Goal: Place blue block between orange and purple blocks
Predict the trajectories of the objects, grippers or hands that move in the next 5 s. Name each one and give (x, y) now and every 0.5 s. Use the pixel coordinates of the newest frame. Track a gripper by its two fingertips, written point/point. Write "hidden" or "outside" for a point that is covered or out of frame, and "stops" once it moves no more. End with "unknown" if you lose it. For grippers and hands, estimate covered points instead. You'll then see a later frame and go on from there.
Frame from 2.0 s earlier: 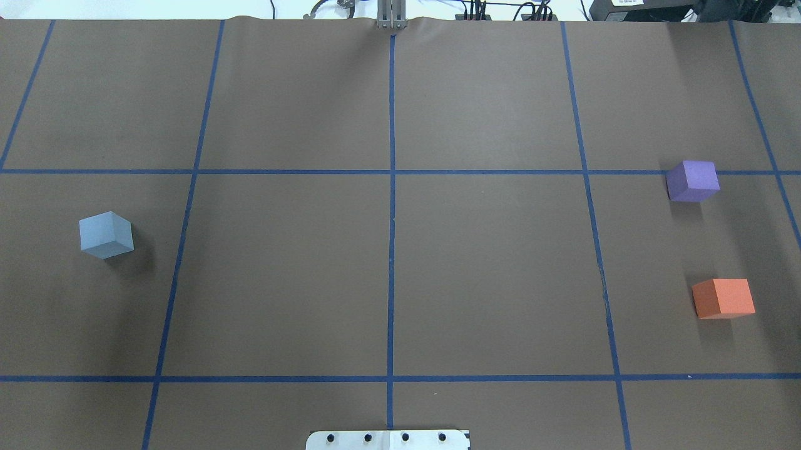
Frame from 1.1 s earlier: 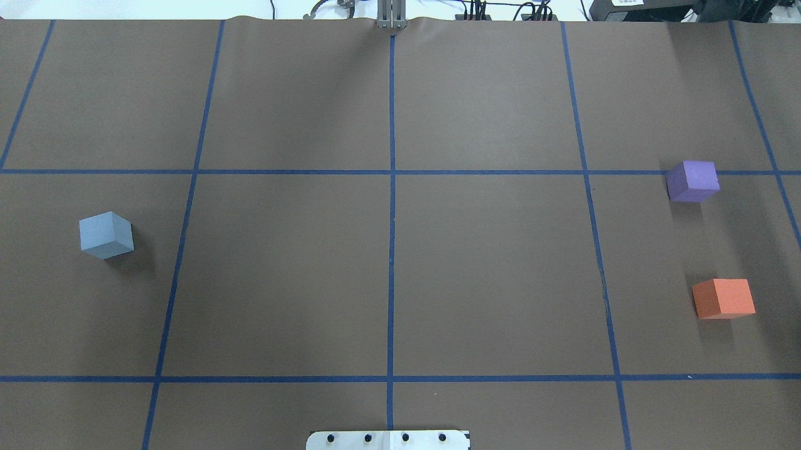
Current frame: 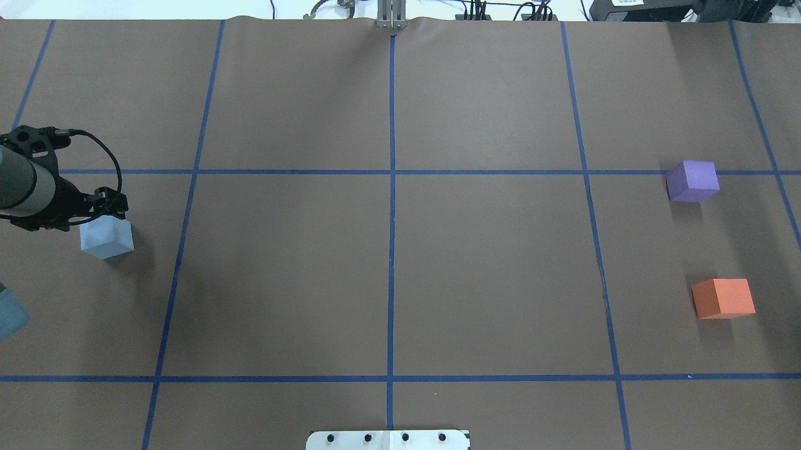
light blue block: (106, 235) (106, 235) (106, 235) (108, 234) (154, 201) (228, 190) (339, 193) (387, 211) (392, 221) stops
robot's left gripper: (71, 223)/(122, 212) (81, 240)/(132, 231) (88, 244)/(127, 237) (94, 238)/(123, 235) (143, 204)/(173, 201) (278, 203)/(308, 204) (359, 199)/(387, 201) (372, 214)/(398, 217) (379, 228)/(406, 231) (369, 218)/(416, 223) (324, 162)/(375, 160)
robot's right gripper: outside outside outside outside outside outside outside outside outside (743, 28)/outside (582, 71)/(649, 77)

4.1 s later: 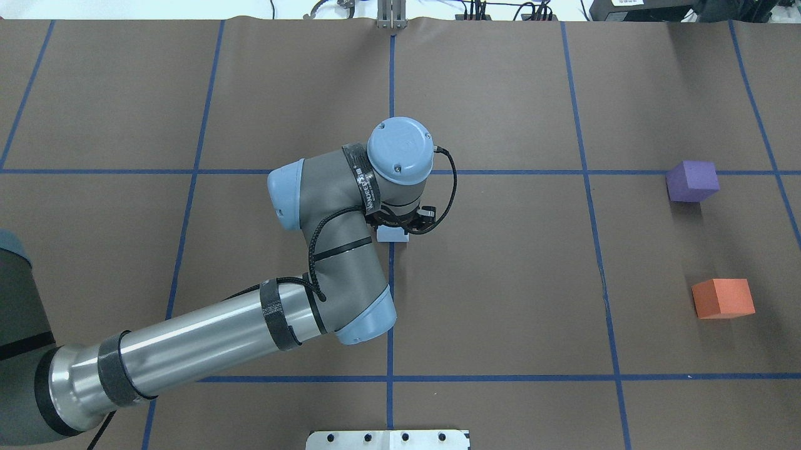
light blue block: (393, 222) (393, 223) (393, 224) (393, 225) (393, 225) (393, 225) (393, 225) (390, 224) (387, 216) (433, 183) (589, 138)
robot's left gripper: (378, 228)/(408, 232) (368, 210)/(416, 214) (295, 153)/(346, 151) (139, 131)/(192, 133) (45, 121)/(102, 126) (4, 118)/(62, 126) outside/(57, 126) outside/(56, 126) outside/(54, 126) outside/(14, 130) outside
robot's right gripper: outside (716, 25)/(779, 39) (547, 89)/(614, 94) (406, 166)/(465, 170) (365, 206)/(415, 209) (370, 217)/(417, 219) (370, 225)/(415, 226) (376, 227)/(406, 228) (365, 220)/(395, 221) (404, 173)/(443, 177) (586, 131)/(624, 128)

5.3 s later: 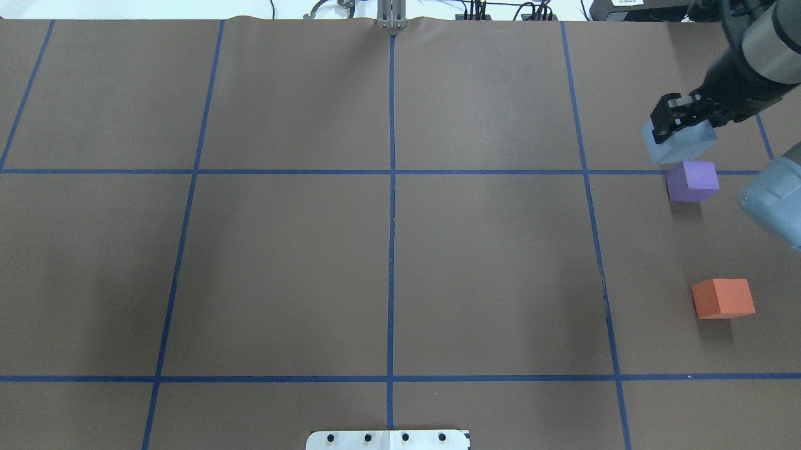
light blue block: (680, 138) (706, 168) (729, 199) (714, 221) (710, 230) stops
robot's right gripper: (668, 141)/(703, 136) (721, 178)/(751, 174) (711, 199)/(740, 197) (696, 224)/(724, 222) (694, 233)/(722, 231) (693, 235)/(720, 232) (687, 233)/(728, 229) (693, 216)/(740, 212) (798, 162)/outside outside outside

